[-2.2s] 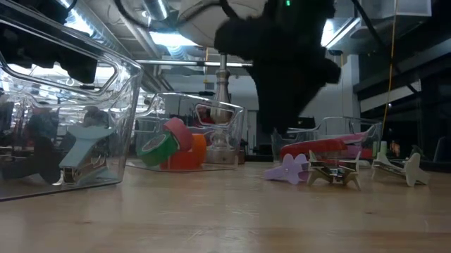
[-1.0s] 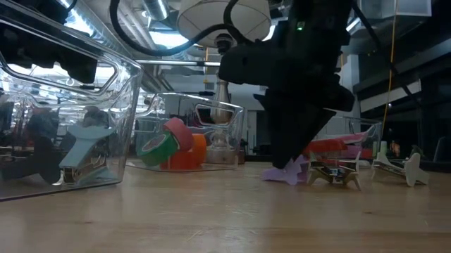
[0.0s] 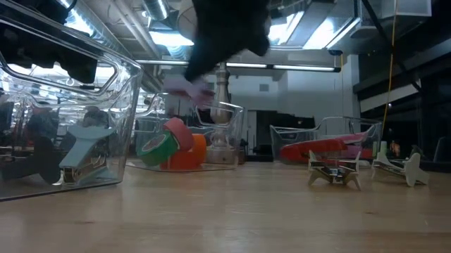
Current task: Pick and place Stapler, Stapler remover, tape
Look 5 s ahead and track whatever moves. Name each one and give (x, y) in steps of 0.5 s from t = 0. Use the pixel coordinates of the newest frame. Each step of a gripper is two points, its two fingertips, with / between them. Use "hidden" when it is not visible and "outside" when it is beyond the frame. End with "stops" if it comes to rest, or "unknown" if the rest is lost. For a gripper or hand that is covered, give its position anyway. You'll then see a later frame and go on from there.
purple staple remover: (189, 90) (88, 15) (13, 22) hidden hidden hidden hidden (38, 182) stops
clear plastic bin: (53, 109) (53, 109) (53, 109) (53, 109) (53, 109) (53, 109) (60, 110) (86, 112) stops
light blue staple remover: (87, 155) (87, 155) (87, 155) (87, 155) (87, 155) (87, 155) (102, 156) (152, 157) stops
black staple remover: (35, 162) (35, 162) (35, 162) (40, 162) (44, 161) (44, 161) (60, 161) (111, 163) (115, 164) stops
robot's right gripper: (193, 82)/(193, 82) (97, 3)/(97, 4) outside outside outside outside/(29, 1) (64, 47)/(91, 66) (128, 51)/(152, 76) outside/(203, 1) (397, 56)/(372, 73) (374, 122)/(342, 117)

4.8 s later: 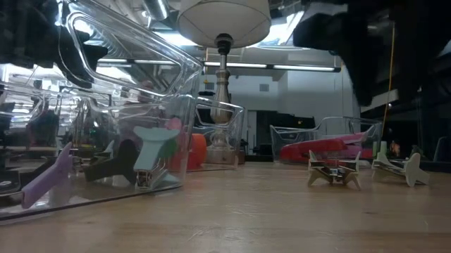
beige staple remover: (334, 171) (334, 171) (315, 171) (295, 170) (276, 170) (276, 170) (276, 170) (269, 143) (260, 108) (215, 55) (156, 6)
robot's right gripper: (406, 101)/(368, 104) (373, 157)/(340, 148) (357, 178)/(340, 172) (311, 169)/(311, 169) (292, 152)/(292, 152) (289, 152)/(279, 148) (281, 161)/(269, 154) (277, 162)/(277, 162) (269, 125)/(269, 125) (229, 35)/(229, 35) outside

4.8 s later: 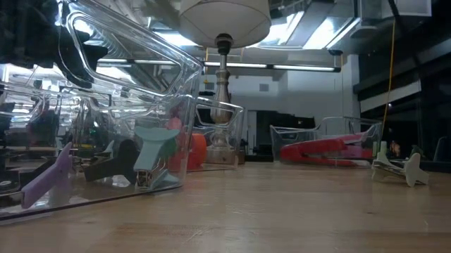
beige staple remover: (156, 6) hidden hidden (59, 157) stops
robot's right gripper: outside outside (108, 12)/(113, 15) (106, 14)/(123, 26) outside outside outside/(358, 31) (388, 36)/(385, 48) (387, 47)/(384, 53) (386, 71)/(385, 72) (388, 85)/(389, 84)

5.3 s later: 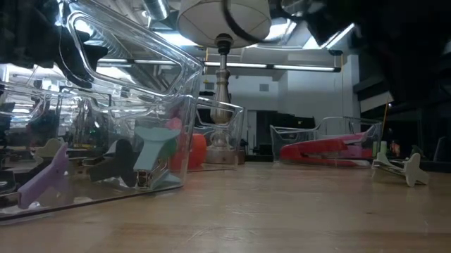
purple staple remover: (37, 181) (37, 181) (37, 181) (37, 181) (37, 181) (37, 181) (37, 181) (37, 181) (34, 180) (10, 166) (6, 164)
beige staple remover: (59, 157) (59, 157) (59, 157) (59, 157) (59, 157) (59, 157) (59, 157) (59, 157) (61, 158) (76, 159) (79, 159)
off-white staple remover: (401, 169) (401, 169) (401, 169) (404, 170) (408, 171) hidden hidden hidden hidden (48, 172) (48, 172)
robot's right gripper: (411, 101)/(398, 98) outside/(449, 143) (448, 146)/(416, 141) (437, 164)/(404, 157) (419, 166)/(417, 165) (375, 142)/(375, 142) (271, 54)/(271, 54) outside outside outside outside

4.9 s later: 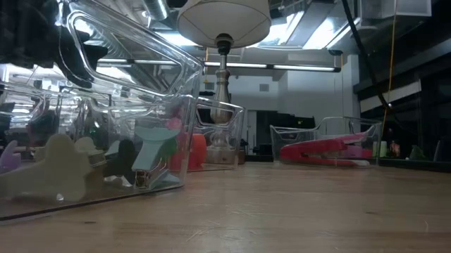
robot's left gripper: (103, 51)/(86, 41) (103, 51)/(86, 41) (103, 51)/(86, 41) (103, 51)/(86, 41) (103, 51)/(86, 41) (103, 51)/(86, 41) (103, 51)/(86, 41) (103, 51)/(86, 41) (103, 51)/(86, 41) (114, 54)/(104, 46) (116, 57)/(109, 52)
robot's right gripper: outside outside outside outside/(213, 14) (331, 54)/(319, 61) (363, 66)/(347, 69) (373, 65)/(358, 65) (373, 56)/(359, 56) stops

